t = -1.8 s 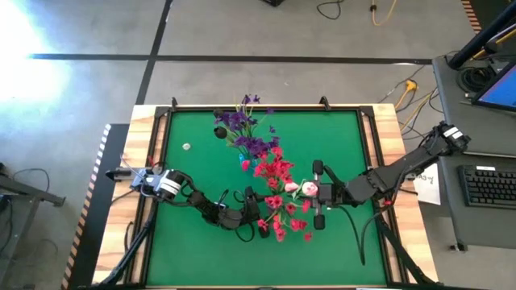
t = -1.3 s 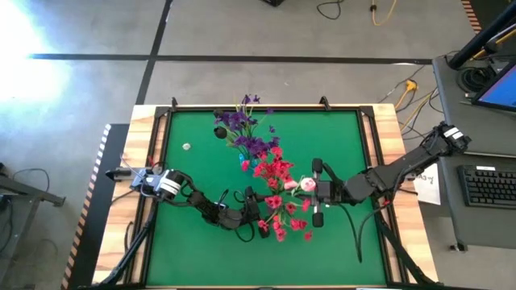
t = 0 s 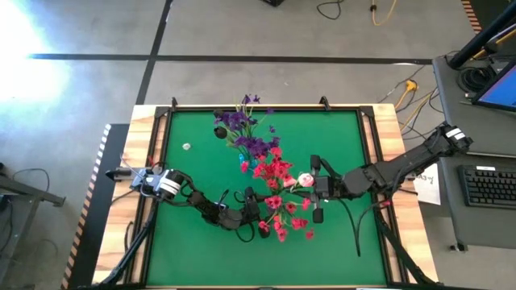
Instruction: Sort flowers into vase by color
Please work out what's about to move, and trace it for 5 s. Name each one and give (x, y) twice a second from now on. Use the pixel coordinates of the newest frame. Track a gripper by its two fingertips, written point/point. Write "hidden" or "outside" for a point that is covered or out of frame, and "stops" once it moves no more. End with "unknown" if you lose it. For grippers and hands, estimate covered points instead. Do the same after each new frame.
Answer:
robot's right gripper: (285, 190)/(285, 189) (286, 193)/(286, 192) (281, 192)/(281, 191) (279, 194)/(279, 193) (280, 191)/(280, 190) (277, 195)/(277, 194) (279, 199)/(279, 189) (280, 200)/(279, 189) (285, 200)/(285, 185) (290, 199)/(290, 185) (294, 199)/(294, 184)

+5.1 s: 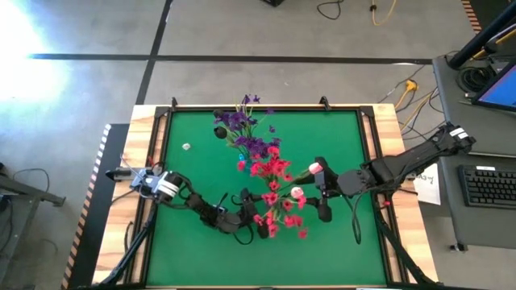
robot's left gripper: (271, 196)/(279, 211) (265, 195)/(275, 210) (262, 193)/(273, 207) (257, 192)/(269, 206) (250, 191)/(263, 204) (241, 190)/(252, 207) (234, 186)/(242, 203) (207, 201)/(208, 223) (209, 175)/(216, 189) (215, 159)/(219, 173) (206, 148)/(212, 162)
robot's right gripper: (296, 199)/(295, 184) (304, 198)/(303, 183) (301, 207)/(299, 192) (302, 209)/(301, 195) (310, 205)/(309, 191) (315, 199)/(314, 184) (306, 194)/(305, 181) (314, 190)/(313, 176) (327, 188)/(324, 173) (331, 182)/(329, 168) (332, 172)/(332, 157)

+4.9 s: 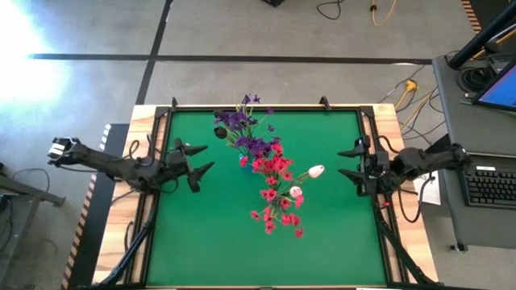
robot's left gripper: (209, 148)/(215, 162) (201, 152)/(206, 165) (200, 155)/(203, 168) (199, 152)/(203, 165) (200, 153)/(205, 166) stops

